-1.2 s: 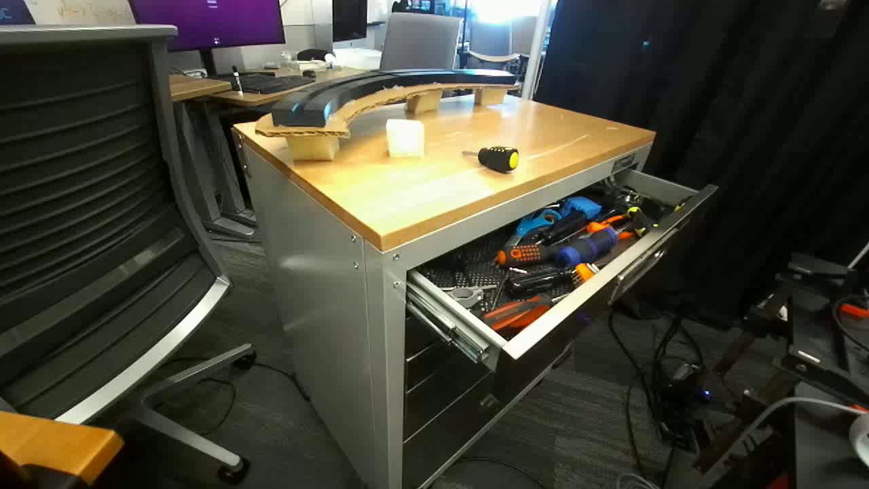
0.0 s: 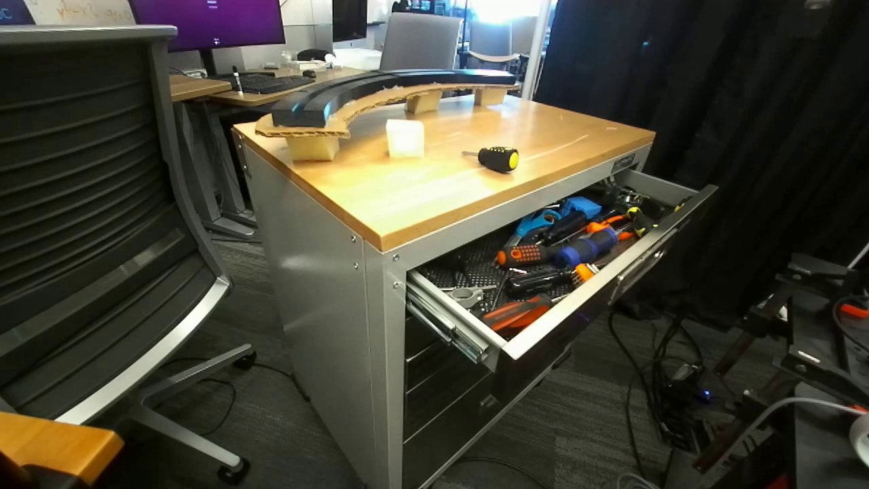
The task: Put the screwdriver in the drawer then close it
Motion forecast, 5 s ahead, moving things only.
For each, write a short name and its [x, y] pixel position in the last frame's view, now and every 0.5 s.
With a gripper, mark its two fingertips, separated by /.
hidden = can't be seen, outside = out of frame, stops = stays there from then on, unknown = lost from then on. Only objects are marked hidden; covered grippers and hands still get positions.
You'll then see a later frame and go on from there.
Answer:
black and yellow stubby screwdriver: [496, 159] [496, 159] [496, 159] [507, 180] [525, 216] [544, 252] [535, 260] [520, 257] [516, 254] [511, 250] hidden
black metal tool drawer: [559, 269] [559, 269] [559, 269] [559, 269] [559, 269] [559, 269] [559, 269] [559, 269] [553, 266] [532, 258] [508, 250]
gripper: [799, 39]/[795, 40] [641, 95]/[627, 95] [544, 141]/[521, 147] [508, 163]/[486, 169] [513, 174]/[504, 178] [558, 186]/[556, 192] [596, 191]/[583, 204] [686, 229]/[654, 246] [691, 246]/[668, 254] [631, 252]/[631, 252] [590, 227]/[589, 227]

